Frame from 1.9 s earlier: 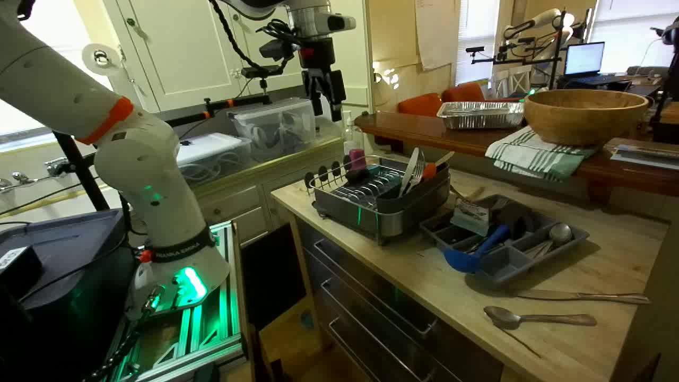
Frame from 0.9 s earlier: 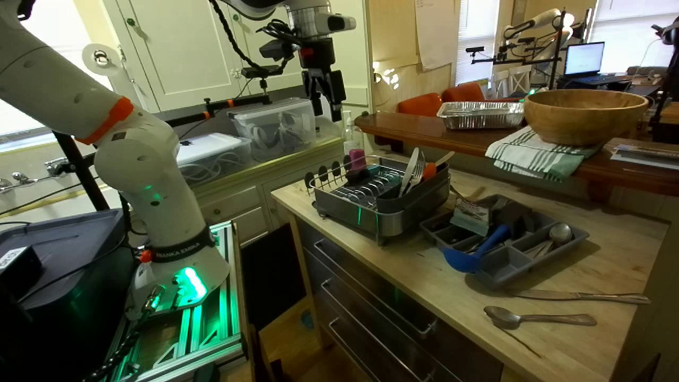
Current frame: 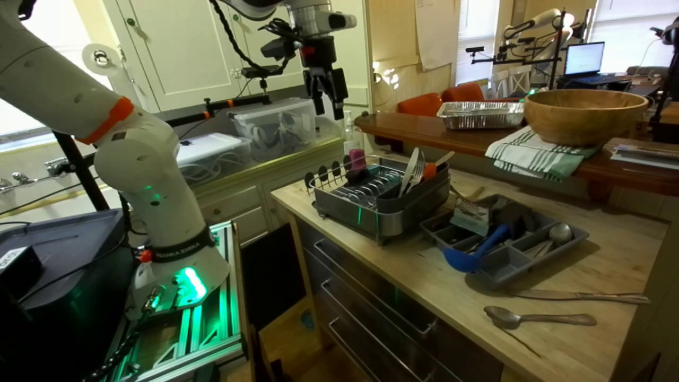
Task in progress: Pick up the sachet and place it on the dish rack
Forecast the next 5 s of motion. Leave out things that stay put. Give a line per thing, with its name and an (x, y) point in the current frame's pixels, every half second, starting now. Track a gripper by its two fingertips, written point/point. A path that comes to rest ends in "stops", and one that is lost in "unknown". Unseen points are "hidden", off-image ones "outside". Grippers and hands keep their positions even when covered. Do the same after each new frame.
gripper: (340, 120)/(322, 116) (366, 106)/(345, 108) (382, 114)/(360, 114) (383, 118)/(363, 117) (392, 138)/(374, 135) (427, 146)/(406, 145) (453, 154)/(428, 153) (463, 171)/(436, 167) (470, 200)/(435, 193) (468, 203)/(434, 196) (469, 215)/(434, 207)

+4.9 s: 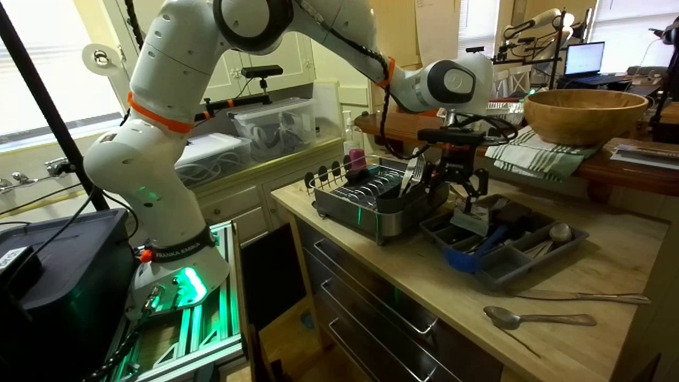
pale green sachet: (470, 216) (469, 216) (468, 216) (469, 218) (462, 195) (453, 165) (408, 146) (364, 141) (356, 150) (367, 166) (380, 176)
gripper: (467, 212)/(432, 205) (477, 215)/(441, 208) (473, 217)/(445, 212) (463, 219)/(454, 217) (462, 202)/(461, 202) (452, 163)/(451, 163) (394, 146)/(394, 146) (341, 137)/(341, 138) (345, 151)/(345, 151) (357, 166)/(357, 166) (369, 173)/(369, 173)

